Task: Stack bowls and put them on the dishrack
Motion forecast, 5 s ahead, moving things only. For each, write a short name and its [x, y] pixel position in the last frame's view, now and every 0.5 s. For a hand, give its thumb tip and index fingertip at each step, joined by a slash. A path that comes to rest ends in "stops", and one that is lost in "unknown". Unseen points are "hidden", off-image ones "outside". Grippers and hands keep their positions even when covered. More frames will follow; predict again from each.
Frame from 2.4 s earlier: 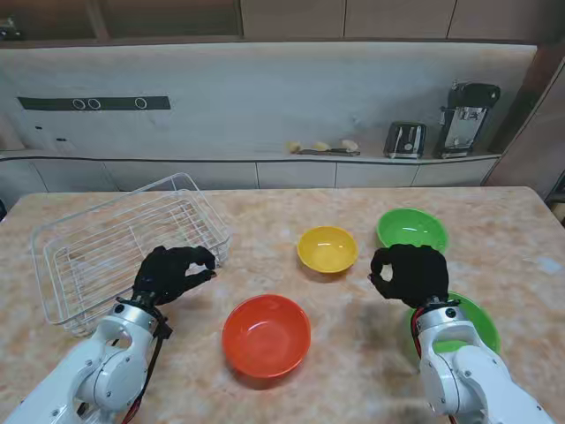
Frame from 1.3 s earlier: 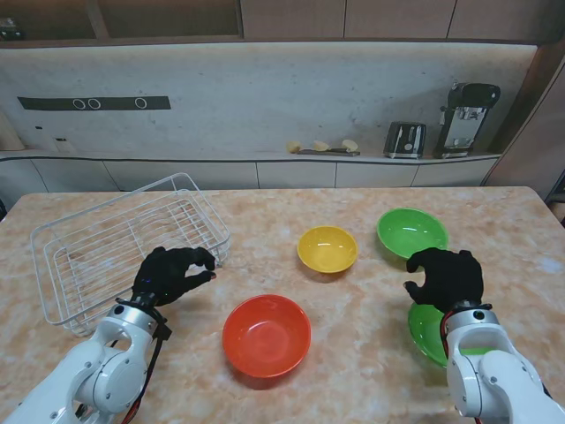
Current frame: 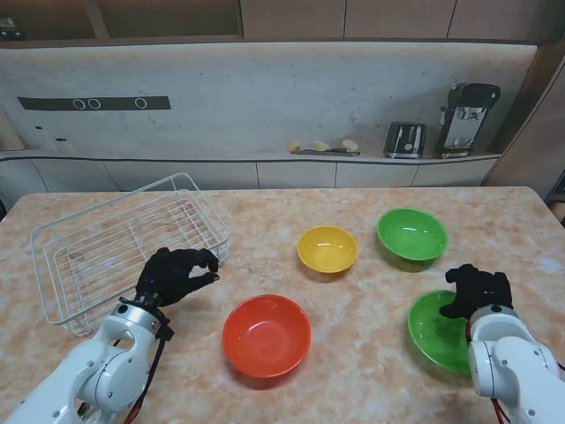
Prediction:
large green bowl: [453, 331] [450, 331] [447, 331] [443, 330] [435, 327] [418, 315] [376, 304] [335, 306] [303, 313] [285, 318] [277, 322]
right hand: [441, 311]/[448, 279] [444, 311]/[448, 282] [447, 312]/[447, 284] [449, 310]/[446, 286] [448, 302]/[442, 282] [432, 287]/[428, 270] [390, 274]/[386, 256] [347, 275]/[341, 258] [313, 280]/[307, 264] [292, 285]/[286, 269] [282, 288]/[276, 272]

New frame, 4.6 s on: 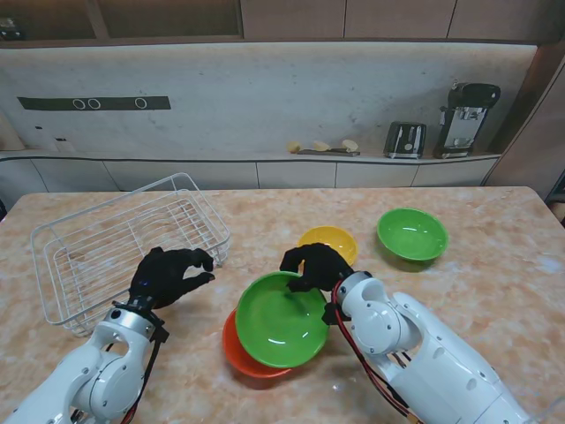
large green bowl: [282, 319] [276, 322] [273, 323] [273, 328] [266, 334] stops
right hand: [289, 285]/[282, 269] [281, 288]/[275, 273] [275, 290]/[269, 275] [272, 290]/[265, 278] [272, 283]/[268, 272] [298, 276]/[297, 263] [340, 269]/[342, 256] [375, 269]/[382, 248] [389, 266]/[396, 240] [393, 266]/[399, 238] [398, 265]/[398, 248]

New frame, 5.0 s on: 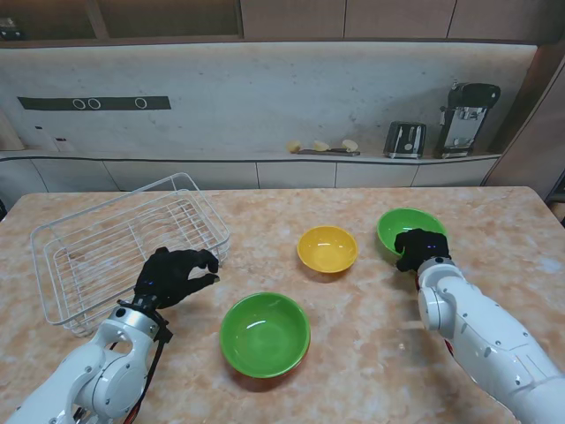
medium green bowl: [412, 234] [413, 234] [416, 235] [413, 220] [395, 210] [362, 221] [325, 244] [290, 276] [273, 307] [266, 322] [266, 335]
right hand: [398, 265]/[398, 248] [401, 263]/[398, 247] [402, 259]/[399, 239] [403, 247]/[399, 225] [391, 240]/[382, 222] [364, 253]/[355, 237] [335, 276]/[324, 263] [307, 307]/[297, 295] [295, 333]/[282, 322] [292, 345]/[277, 337] [295, 354]/[280, 347]

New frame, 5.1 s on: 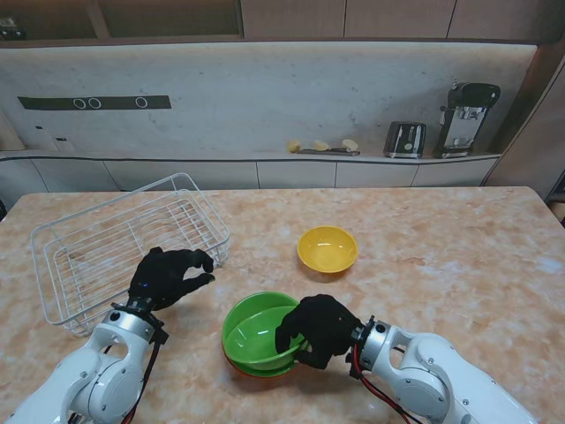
small yellow bowl: [327, 249] [327, 249] [327, 249] [327, 249] [327, 249] [327, 249] [327, 249] [327, 249] [327, 250] [332, 254] [341, 263]
right hand: [296, 355]/[281, 349] [294, 364]/[282, 350] [288, 356]/[283, 336] [294, 330]/[294, 310] [321, 290]/[326, 271] [342, 263]/[351, 245] [346, 251]/[359, 233] [345, 250]/[361, 235] [343, 253]/[358, 240] [348, 256]/[355, 237] [350, 256]/[353, 235]

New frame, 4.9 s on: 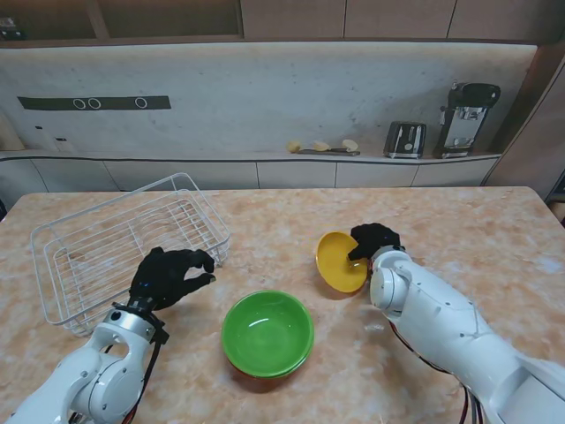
small yellow bowl: [342, 262] [338, 263] [343, 264] [348, 252] [343, 246] [324, 262] [296, 294] [275, 312] [270, 321] [278, 331] [273, 333]
right hand: [350, 256]/[353, 235] [350, 255]/[352, 235] [355, 247]/[355, 232] [361, 237]/[362, 224] [357, 230]/[359, 220] [339, 242]/[343, 232] [308, 269]/[312, 259] [286, 284]/[289, 273] [279, 294]/[281, 280] [276, 301]/[273, 291] [272, 293]/[268, 281]

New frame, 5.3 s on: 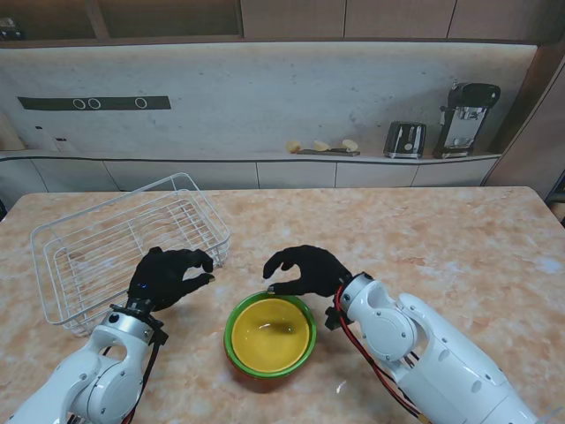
left hand: [214, 278]/[210, 269] [223, 280]/[222, 269] [239, 280]/[239, 263] [265, 288]/[265, 268] [283, 297]/[282, 273] [285, 308]/[282, 278] [283, 315]/[280, 283] [280, 321]/[278, 289] [276, 322]/[274, 290] [276, 320]/[277, 291] [276, 318]/[281, 292]
right hand: [269, 289]/[266, 276] [287, 279]/[287, 265] [306, 280]/[309, 265] [326, 275]/[331, 261] [338, 272]/[344, 258] stops

